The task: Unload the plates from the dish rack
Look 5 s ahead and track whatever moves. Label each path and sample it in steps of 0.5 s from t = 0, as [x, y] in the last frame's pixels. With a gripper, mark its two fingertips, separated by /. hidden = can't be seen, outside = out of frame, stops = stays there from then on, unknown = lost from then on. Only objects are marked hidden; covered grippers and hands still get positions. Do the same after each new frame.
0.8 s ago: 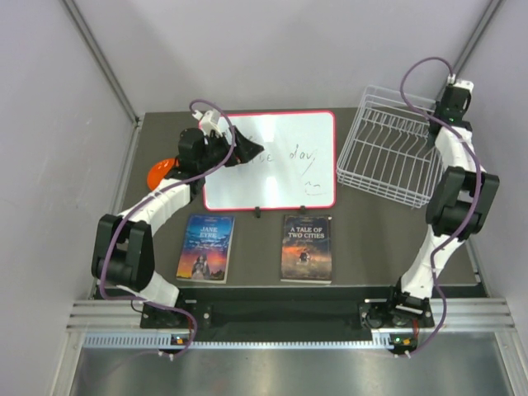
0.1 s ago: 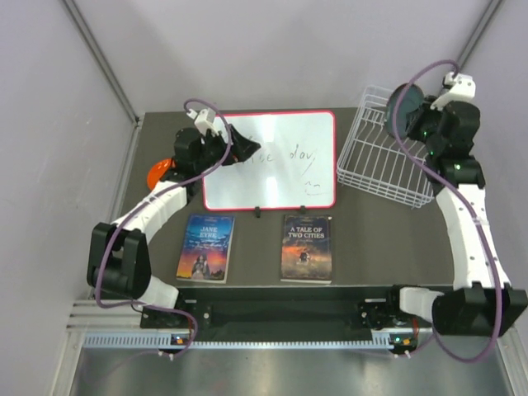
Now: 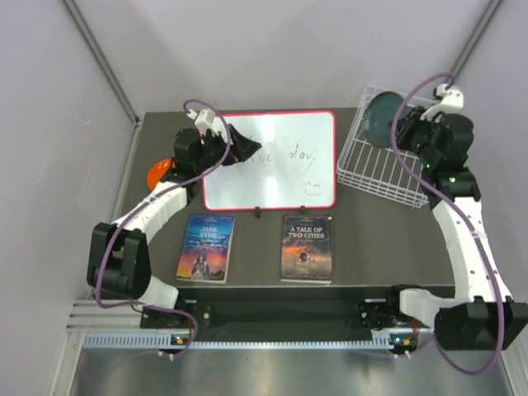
dark teal plate: [384, 120] [338, 148] [306, 164] [289, 164] [237, 155] [171, 150] [161, 164] [167, 169] [170, 175] stops
robot's left gripper: [243, 148]/[260, 145] [261, 156]/[274, 153] [280, 165]/[291, 165] [283, 161]/[284, 161] [208, 143]/[211, 142] [152, 155]/[154, 152] [153, 171]/[155, 169] [158, 175]/[160, 172] [155, 185]/[169, 169] [152, 185]/[169, 167] [154, 164]/[172, 148]
robot's right gripper: [391, 123]/[394, 123] [337, 165]/[339, 165] [307, 167]/[308, 167] [298, 163]/[298, 163] [319, 151]/[330, 152] [348, 151]/[363, 153] [348, 160]/[362, 163] [348, 162]/[361, 165] [347, 163]/[361, 166] [348, 164]/[362, 166] [354, 167]/[370, 169]

